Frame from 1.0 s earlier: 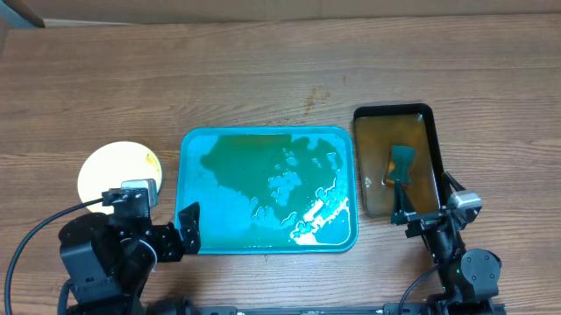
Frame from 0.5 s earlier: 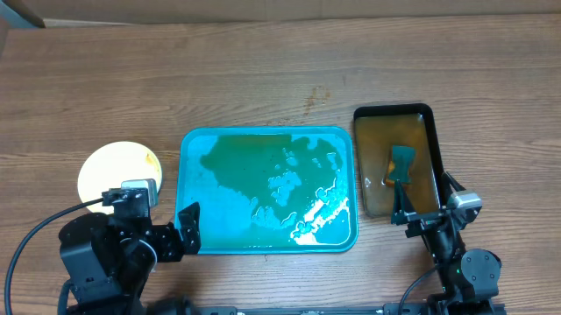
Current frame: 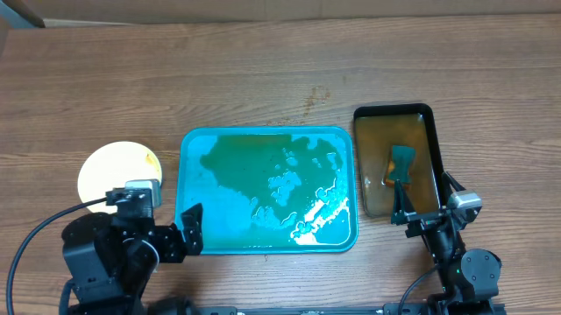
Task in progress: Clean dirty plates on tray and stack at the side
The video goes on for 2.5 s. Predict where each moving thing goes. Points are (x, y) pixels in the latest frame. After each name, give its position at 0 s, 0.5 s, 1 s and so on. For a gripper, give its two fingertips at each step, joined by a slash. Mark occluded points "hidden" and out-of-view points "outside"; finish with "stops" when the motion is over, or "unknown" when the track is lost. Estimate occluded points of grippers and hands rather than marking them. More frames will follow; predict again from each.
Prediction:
robot's left gripper: (150, 208)/(201, 207) (167, 199)/(215, 207) (160, 174)/(210, 181) (165, 183)/(211, 187) stops

